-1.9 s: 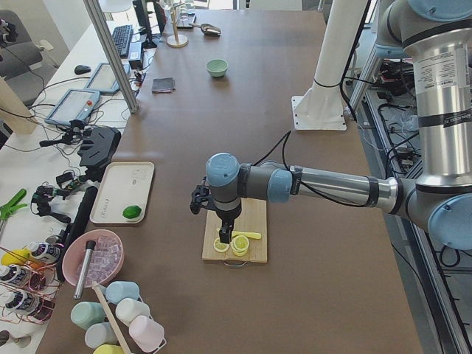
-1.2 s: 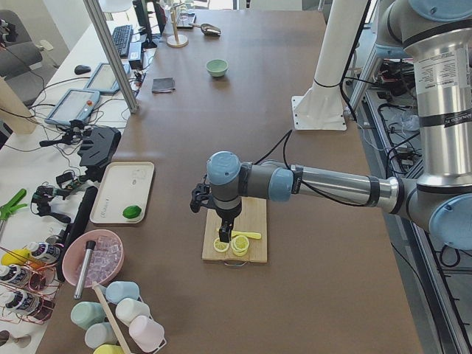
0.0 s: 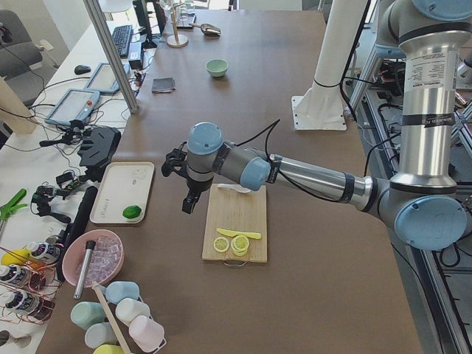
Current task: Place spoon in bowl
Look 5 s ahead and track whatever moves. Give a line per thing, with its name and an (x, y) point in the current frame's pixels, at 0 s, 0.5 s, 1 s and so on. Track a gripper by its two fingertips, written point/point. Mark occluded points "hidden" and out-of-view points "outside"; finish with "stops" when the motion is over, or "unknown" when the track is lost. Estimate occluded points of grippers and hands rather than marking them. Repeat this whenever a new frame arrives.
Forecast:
light green bowl: (217, 68) (217, 68) (217, 68) (217, 69) (216, 70) (219, 80) (224, 95) (227, 103) stops
robot's left gripper: (190, 210)/(202, 189) (191, 211)/(202, 189) (191, 211)/(202, 190) (191, 211)/(202, 190) (191, 211)/(202, 190) (191, 211)/(202, 190) (191, 211)/(202, 190) (191, 211)/(202, 190) (204, 214)/(210, 191) (218, 208)/(221, 187) (225, 199)/(228, 180)
robot's right gripper: (230, 13)/(230, 8) (222, 36)/(226, 31) (222, 59)/(225, 56) (222, 64)/(225, 61) (222, 66)/(222, 65) (223, 74)/(223, 73) (233, 91)/(234, 91) (230, 93)/(233, 91) (218, 54)/(224, 47) (219, 16)/(220, 9) outside

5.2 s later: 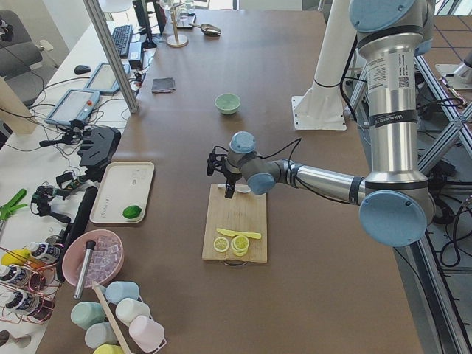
white spoon: (235, 188) (235, 188) (235, 188) (231, 173) (227, 145) (225, 119) (225, 113) (226, 108) stops
robot's left gripper: (227, 196)/(229, 178) (225, 194)/(228, 179) (226, 191)/(227, 184) (226, 184)/(226, 181) (220, 146)/(219, 142) (220, 113)/(220, 111) (223, 107)/(221, 103) (226, 119)/(224, 104) (213, 157)/(219, 141) (198, 212)/(211, 192) (203, 232)/(214, 209)

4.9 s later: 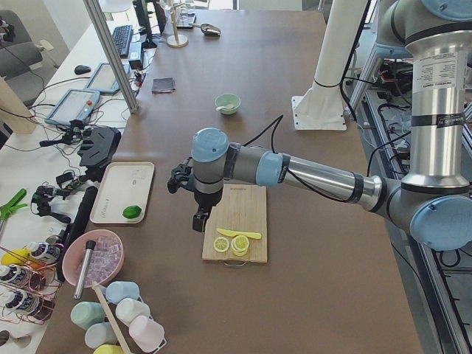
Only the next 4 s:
robot's left gripper: (202, 230)/(213, 207) (221, 244)/(229, 217) (231, 249)/(237, 222) stops

